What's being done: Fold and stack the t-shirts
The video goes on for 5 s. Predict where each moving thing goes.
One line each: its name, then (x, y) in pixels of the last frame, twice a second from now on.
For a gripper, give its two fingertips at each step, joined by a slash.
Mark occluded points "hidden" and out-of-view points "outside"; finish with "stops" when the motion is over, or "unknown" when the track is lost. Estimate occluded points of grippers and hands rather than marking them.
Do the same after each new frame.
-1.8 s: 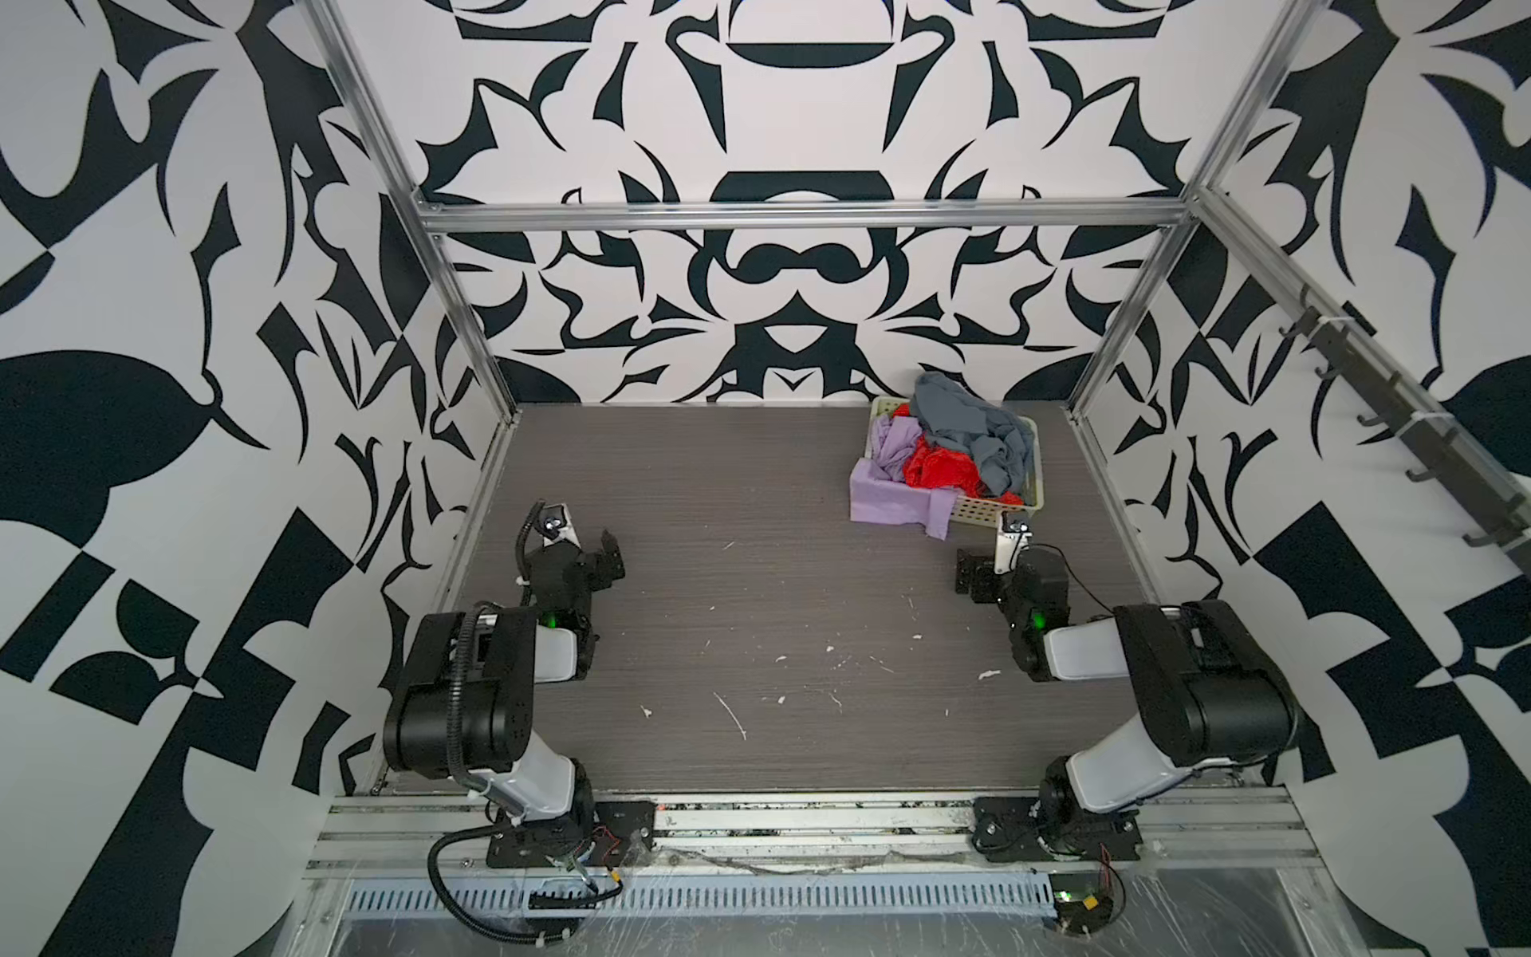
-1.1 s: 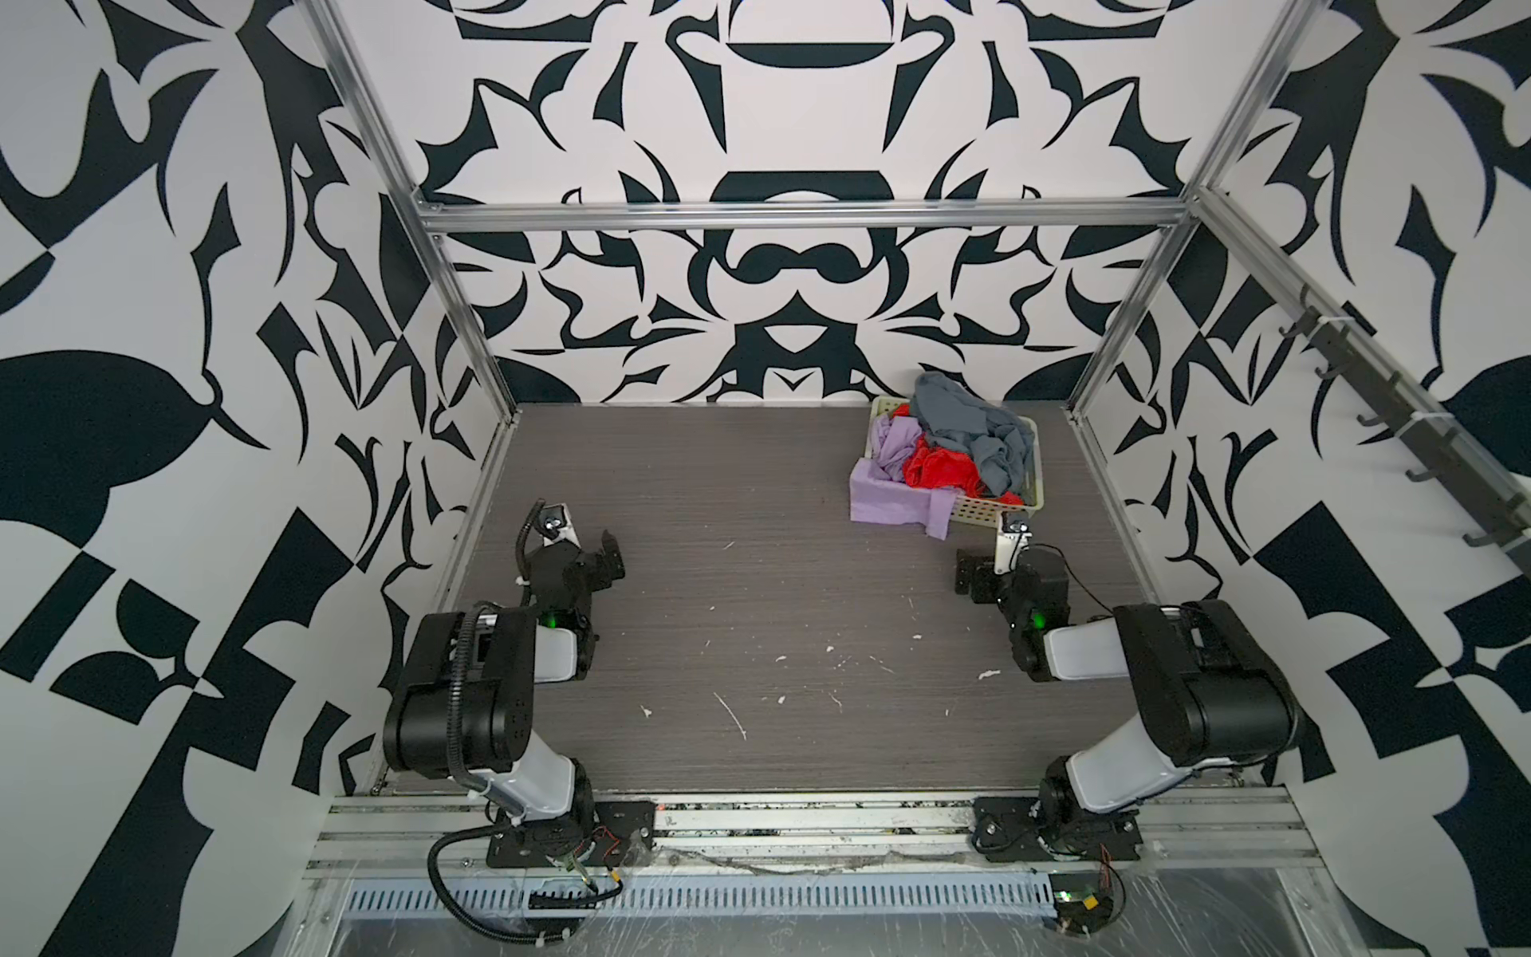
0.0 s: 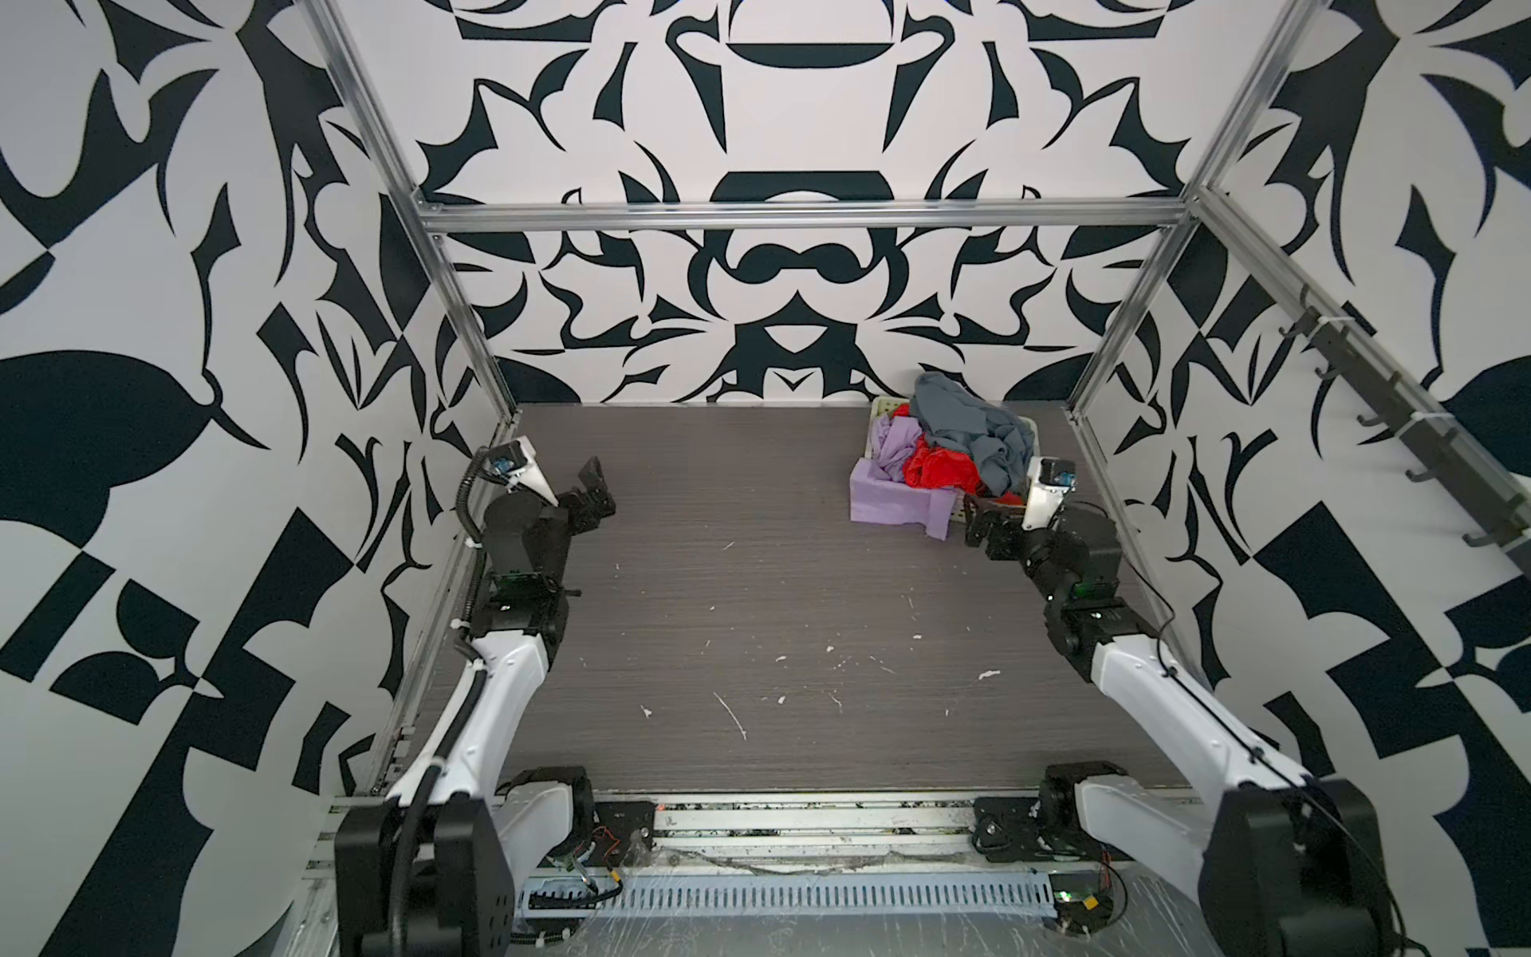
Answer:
grey-blue t-shirt: (971, 431) (971, 431) (971, 431) (971, 431) (971, 431) (957, 416) (933, 392) (844, 445) (794, 521) (844, 551) (862, 577)
robot's left gripper: (538, 480)/(599, 460) (741, 559)/(785, 536) (795, 556)/(837, 536) (805, 465)/(866, 463) (867, 469)/(921, 481) (867, 479)/(921, 490) (830, 473)/(887, 487) (693, 468)/(760, 480) (652, 528)/(720, 526) (668, 605)/(718, 588) (705, 580)/(724, 572)
robot's right gripper: (966, 497)/(1023, 499) (889, 561)/(926, 574) (878, 570)/(916, 586) (982, 432)/(1033, 452) (968, 428)/(1002, 440) (990, 439)/(990, 439) (996, 299)/(996, 299) (863, 236)/(863, 236) (824, 338)/(824, 338) (929, 516)/(946, 514) (952, 534)/(985, 536)

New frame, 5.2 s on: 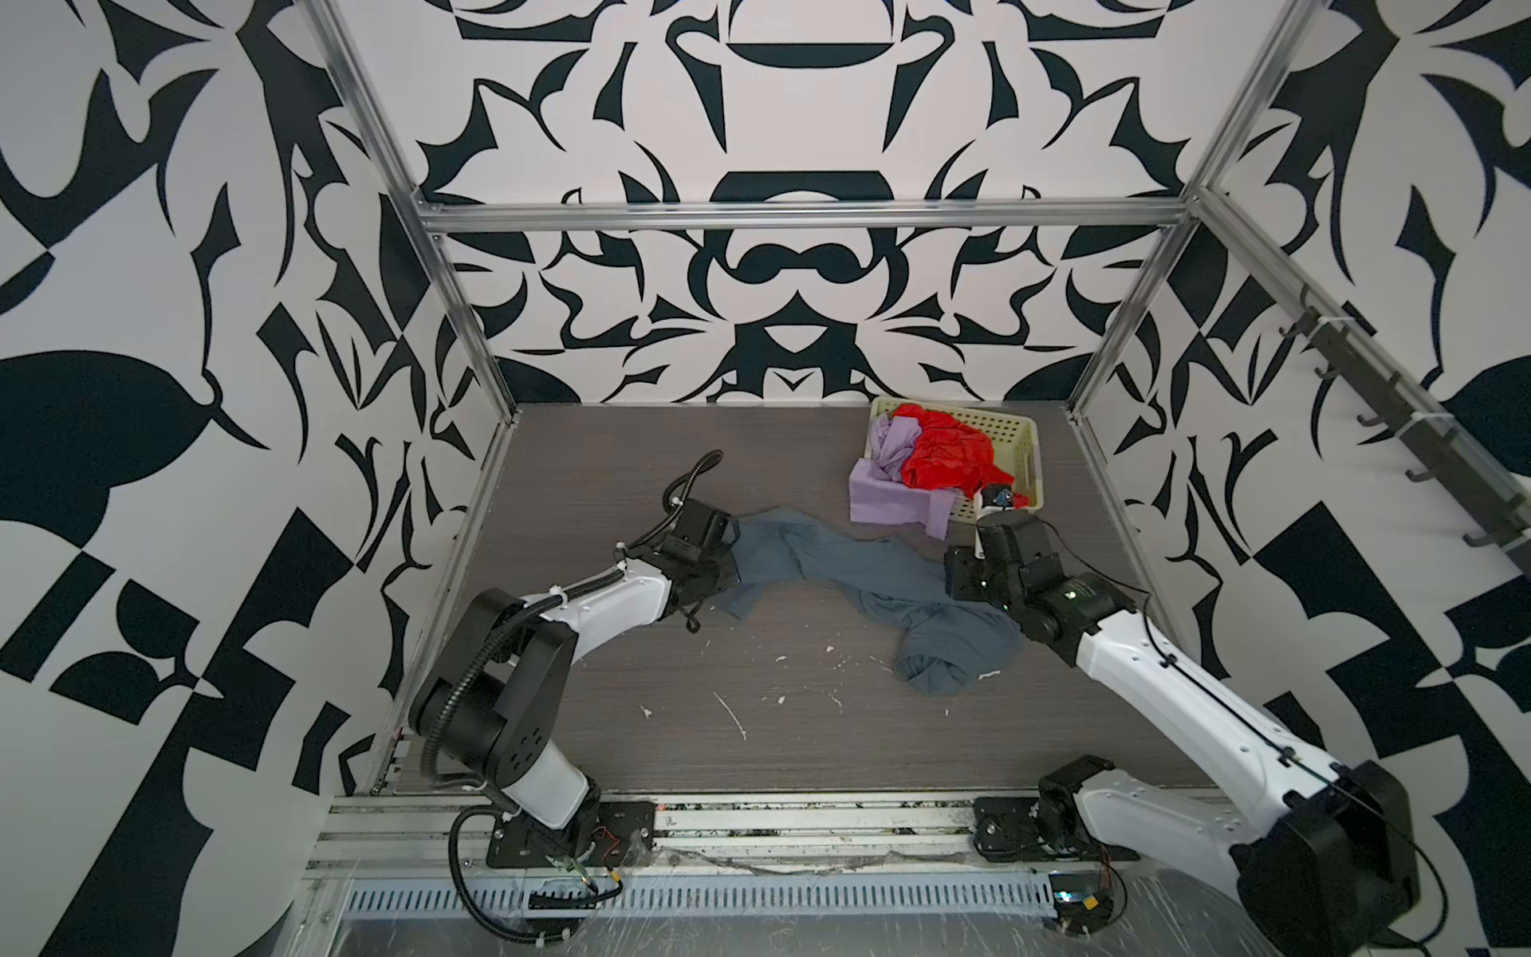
grey-blue t-shirt: (871, 589) (822, 604) (772, 619) (756, 624) (756, 623) (757, 600) (758, 580) stops
robot's left gripper: (716, 569)/(718, 569) (621, 515)/(623, 515) (602, 593)/(604, 593) (605, 591)/(607, 590) (610, 573)/(612, 573) (578, 405)/(579, 404) (534, 628)/(571, 599) (582, 629)/(612, 606) (599, 636)/(620, 619) (611, 618)/(612, 617) (598, 611)/(599, 610)
robot's right gripper: (946, 559)/(979, 561) (958, 564)/(990, 571) (926, 566)/(962, 576) (917, 561)/(939, 566) (928, 544)/(928, 544) (977, 393)/(977, 393) (961, 573)/(961, 573) (959, 579)/(984, 584) (962, 575)/(988, 581) (946, 587)/(980, 593) (957, 586)/(957, 586)

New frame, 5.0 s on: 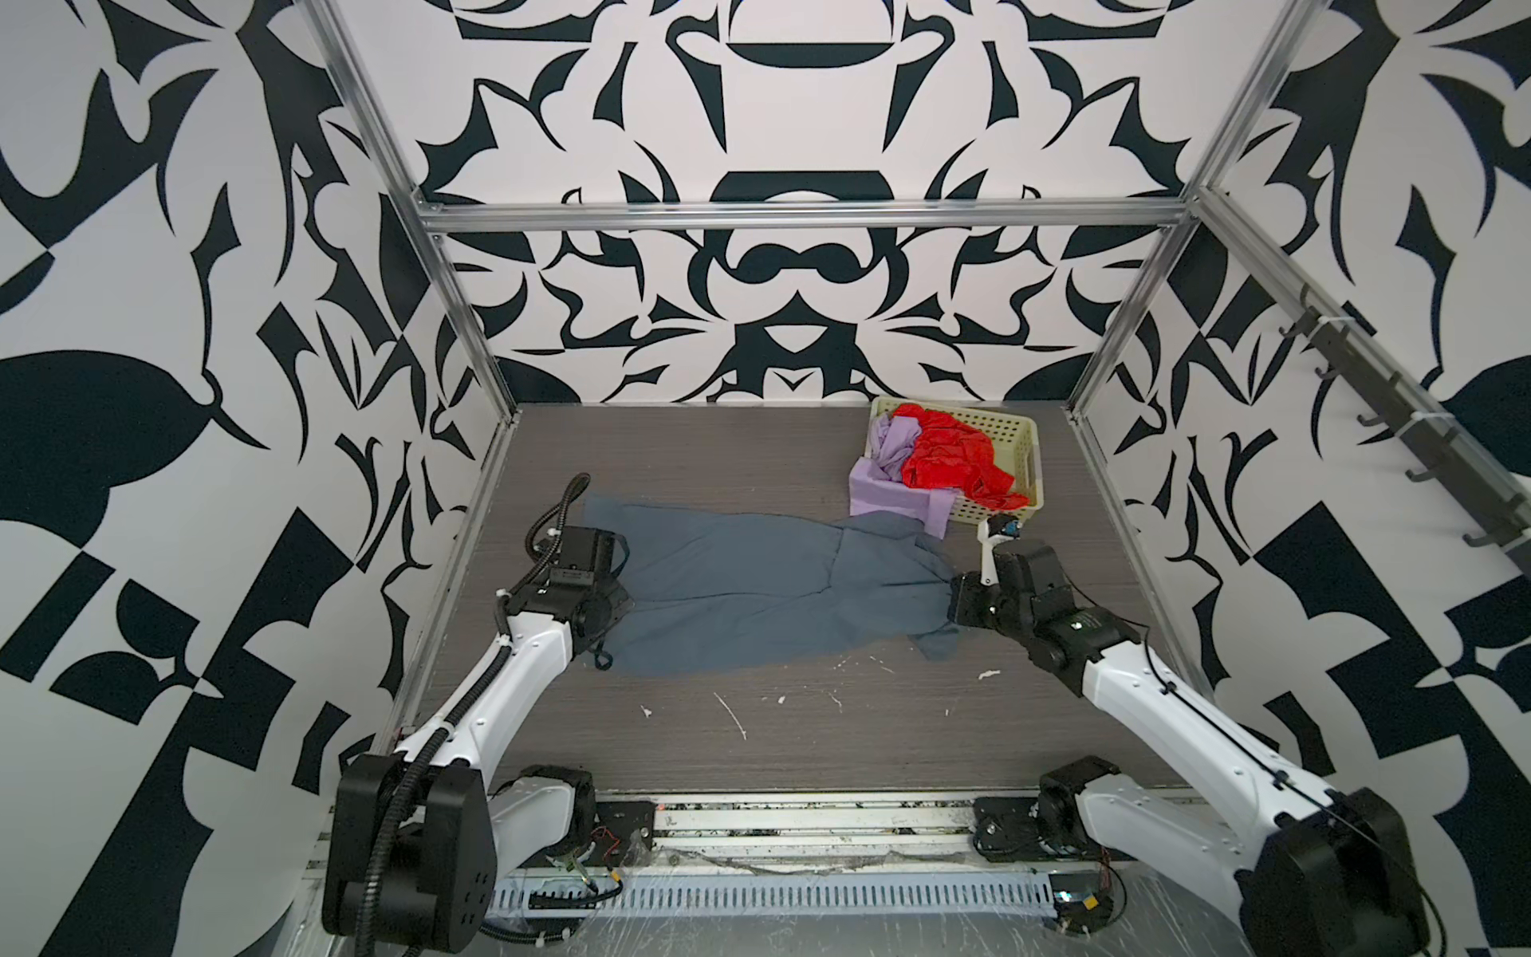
grey-blue t-shirt: (756, 586) (756, 603) (761, 605) (761, 605) (763, 605) (765, 605) (768, 605) (768, 605) (768, 605) (790, 550) (804, 491)
robot's left gripper: (599, 611)/(600, 610) (580, 617)/(581, 616) (580, 617)/(581, 616) (583, 612)/(585, 611) (584, 609)/(586, 608) (580, 611)/(587, 606) (576, 640)/(589, 630) (581, 641)/(601, 626) (578, 621)/(590, 612) (591, 599)/(591, 599) (519, 435)/(520, 435)
robot's right gripper: (955, 587)/(955, 587) (913, 611)/(943, 609) (911, 577)/(941, 578) (929, 561)/(953, 570) (936, 576)/(937, 576) (958, 561)/(958, 561) (977, 569)/(977, 569) (978, 574)/(978, 574) (978, 574)/(978, 574) (988, 539)/(988, 539) (1057, 317)/(1057, 317)

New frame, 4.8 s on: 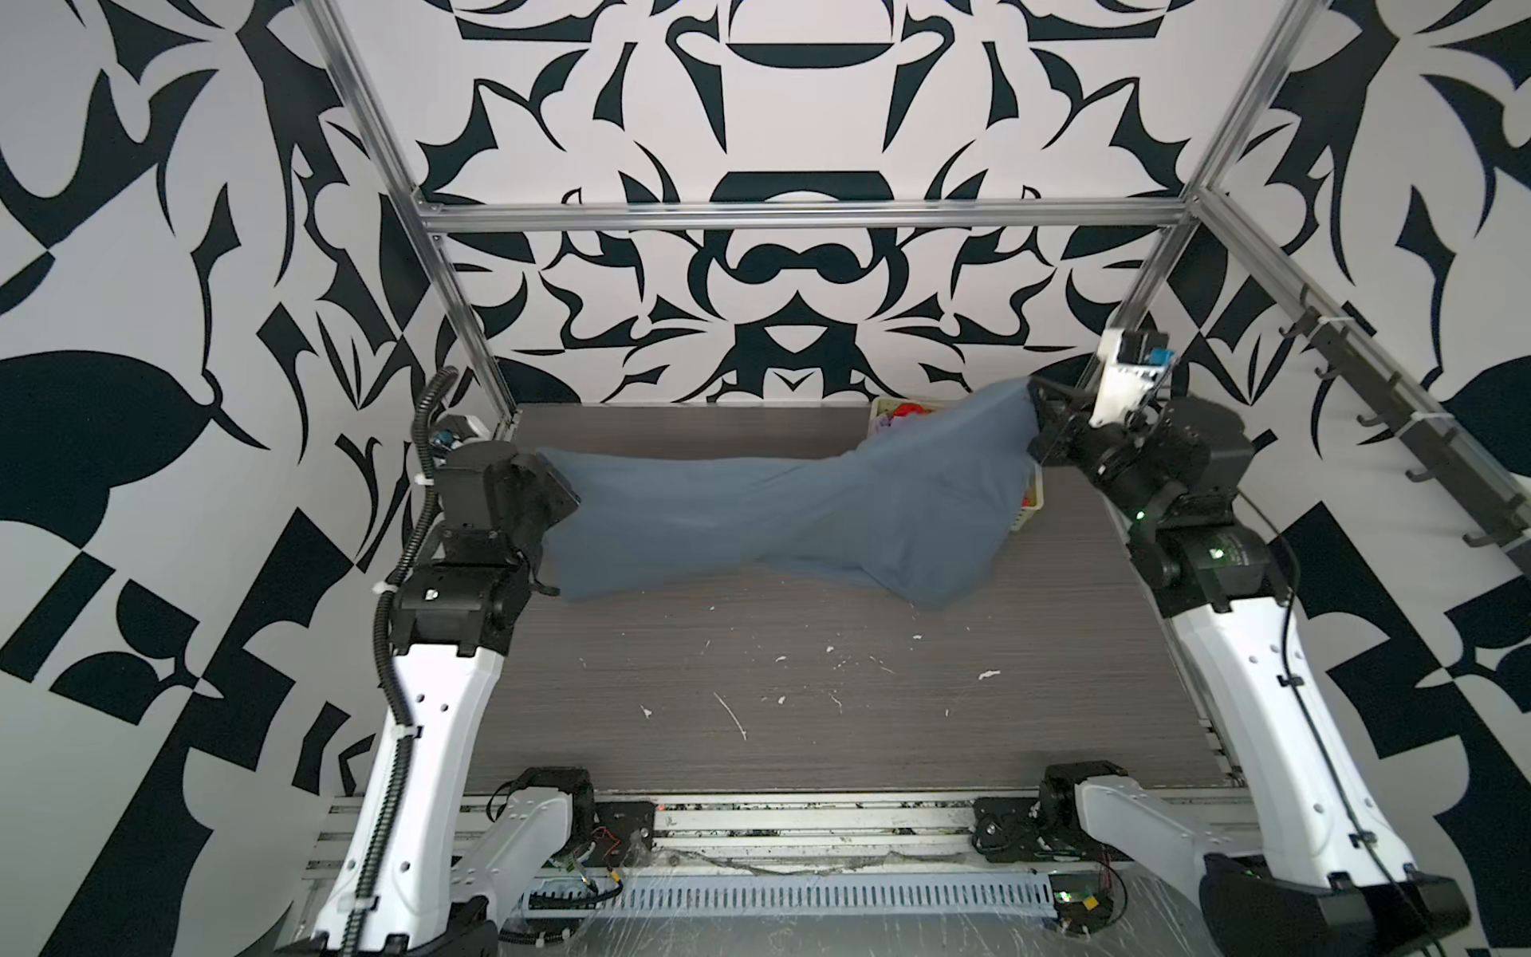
grey-blue t-shirt: (804, 505) (804, 463) (794, 437) (749, 459) (658, 428) (713, 381) (705, 459) (691, 545) (687, 574) stops
robot's left gripper: (540, 471)/(541, 471) (495, 404)/(496, 404) (430, 365)/(430, 364) (428, 326)/(429, 325) (390, 284)/(391, 284) (347, 395)/(347, 394) (476, 616)/(476, 615) (486, 672)/(501, 638) (488, 613)/(509, 577) (494, 580)/(515, 549) (504, 578)/(524, 551)
robot's right gripper: (1034, 384)/(1034, 384) (1079, 266)/(1079, 266) (1162, 178)/(1162, 178) (1060, 99)/(1060, 99) (858, 140)/(858, 140) (932, 206)/(932, 206) (872, 519)/(872, 519) (875, 584)/(894, 581) (822, 476)/(847, 469) (746, 437)/(767, 430) (742, 430)/(767, 423)

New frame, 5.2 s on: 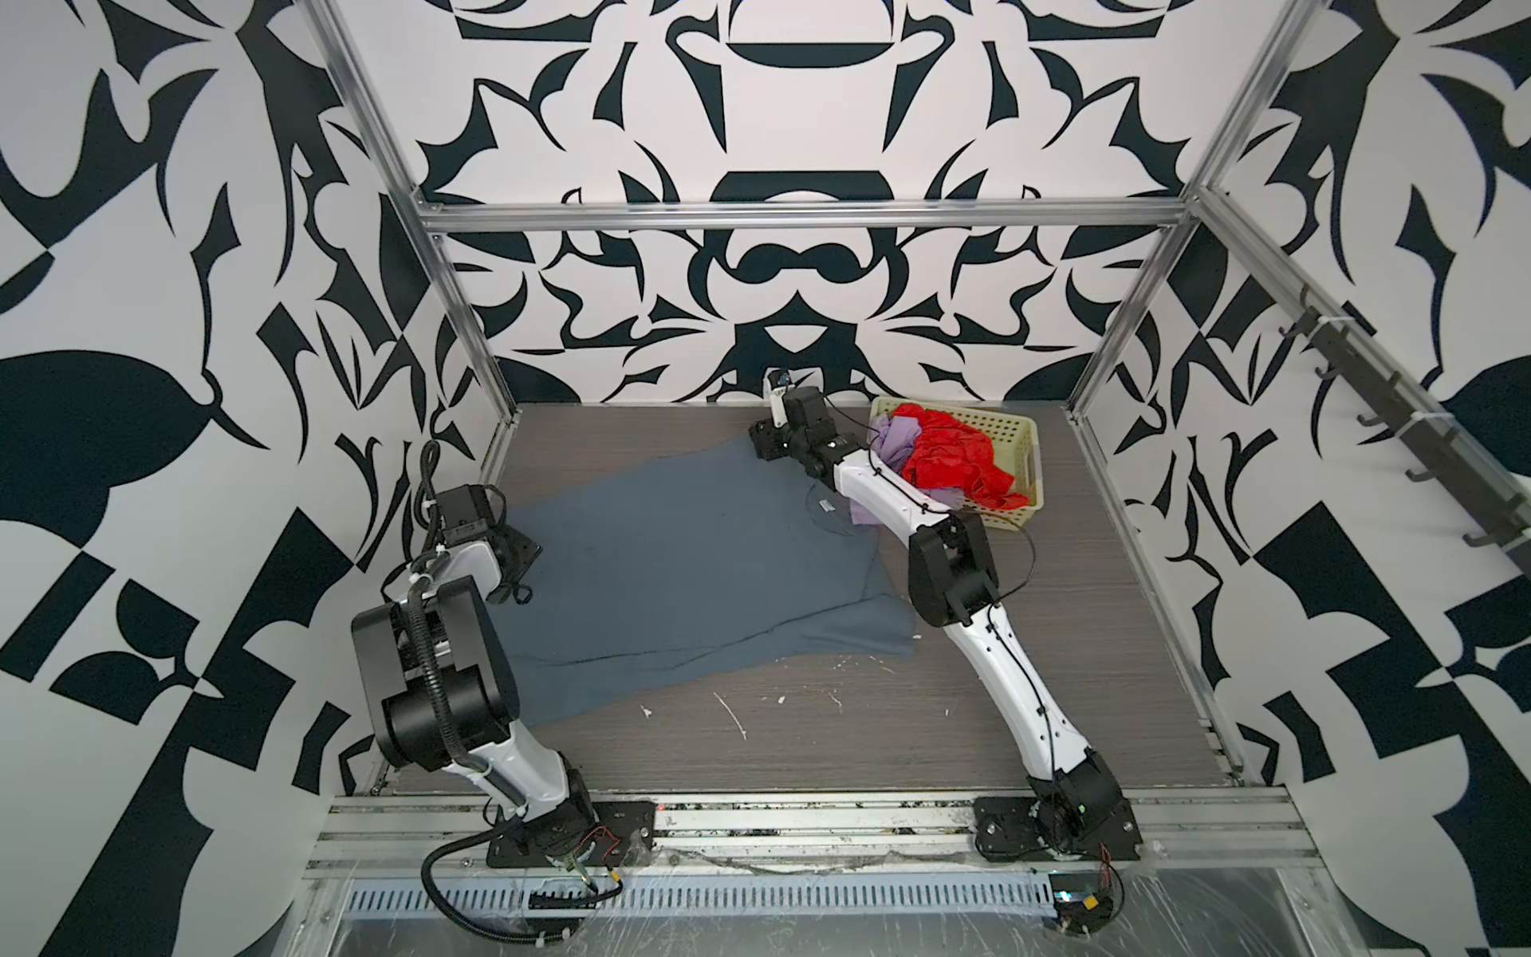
grey-blue t-shirt: (687, 574) (687, 574) (686, 574) (683, 583) (680, 603) stops
robot's left gripper: (504, 577)/(524, 550) (497, 579)/(519, 551) (457, 580)/(481, 550) (455, 566)/(477, 538) (482, 569)/(501, 542) (503, 531)/(526, 509) (502, 528)/(527, 510) (517, 510)/(518, 510) (523, 523)/(524, 522) (512, 533)/(533, 516) (514, 529)/(541, 509)
robot's right gripper: (749, 428)/(779, 421) (768, 433)/(793, 430) (755, 453)/(755, 453) (791, 445)/(791, 445) (831, 595)/(831, 595) (841, 603)/(868, 594) (817, 527)/(851, 516) (833, 517)/(867, 515) (844, 524)/(870, 531) (840, 539)/(864, 550) (838, 537)/(862, 548)

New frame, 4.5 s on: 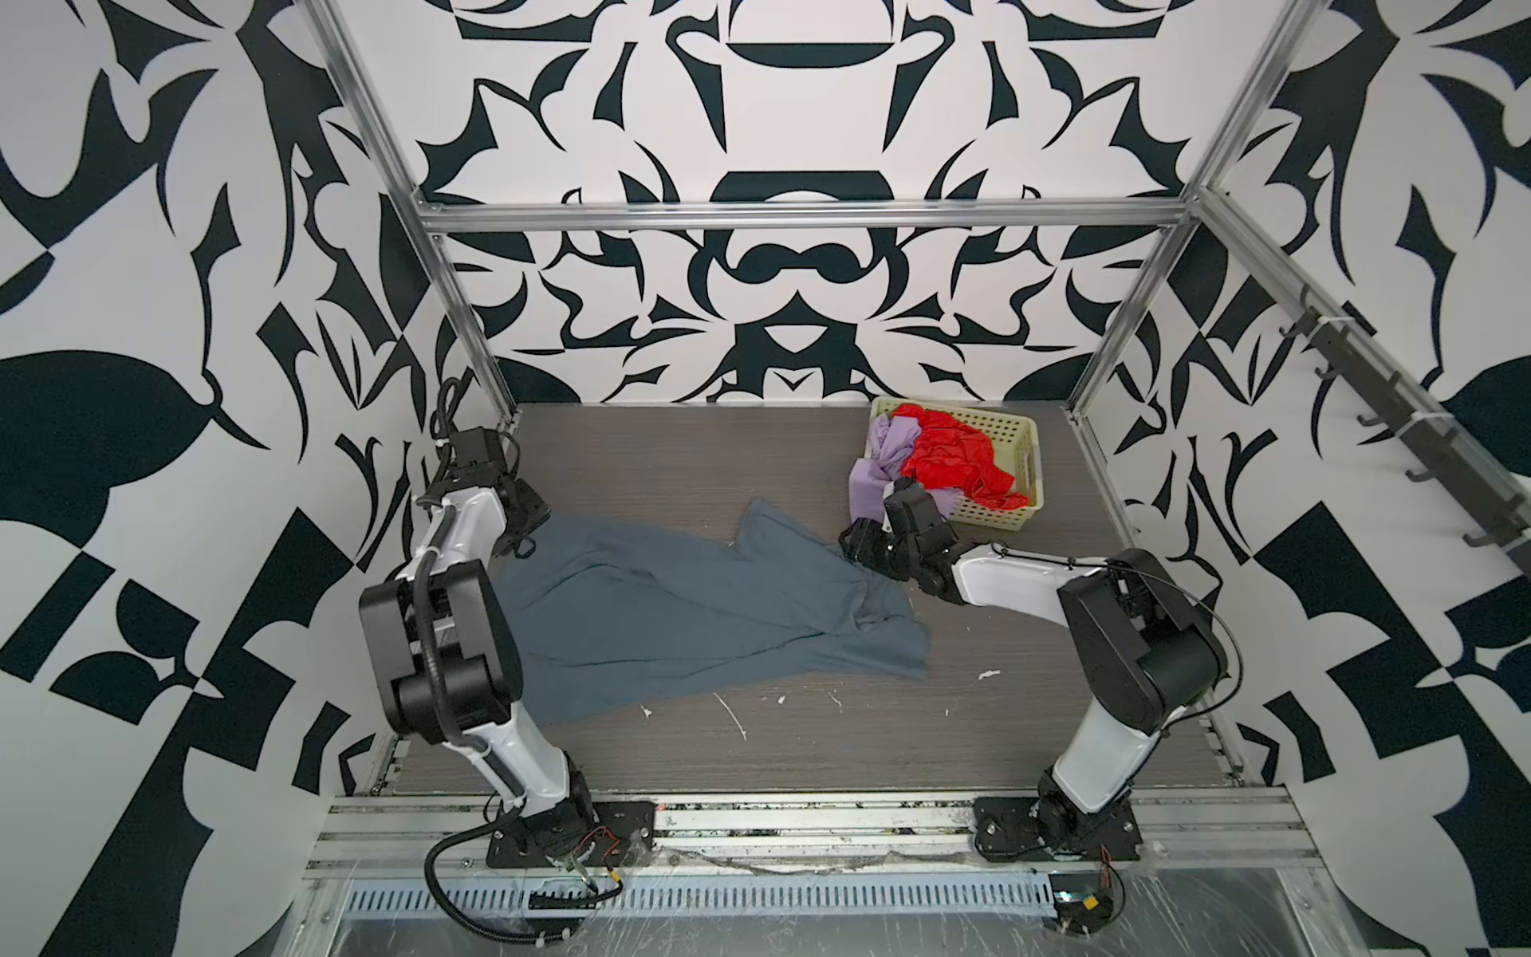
grey-blue t-shirt: (687, 608) (687, 608) (687, 608) (687, 608) (687, 608) (688, 604) (689, 601) (689, 592) (687, 581) (679, 458) (667, 456)
robot's left gripper: (512, 533)/(533, 516) (514, 529)/(541, 509) (518, 524)/(539, 508) (538, 523)/(538, 522) (540, 523)/(541, 523) (543, 528)/(543, 527) (524, 488)/(525, 488) (494, 473)/(495, 472) (466, 481)/(467, 480) (326, 358)/(326, 358) (127, 374)/(128, 373)
robot's right gripper: (840, 539)/(864, 550) (838, 537)/(862, 548) (838, 536)/(862, 547) (834, 536)/(855, 547) (830, 540)/(849, 550) (840, 541)/(840, 541) (851, 497)/(851, 497) (872, 475)/(872, 475) (884, 446)/(884, 446) (943, 215)/(943, 215) (1069, 99)/(1069, 99)

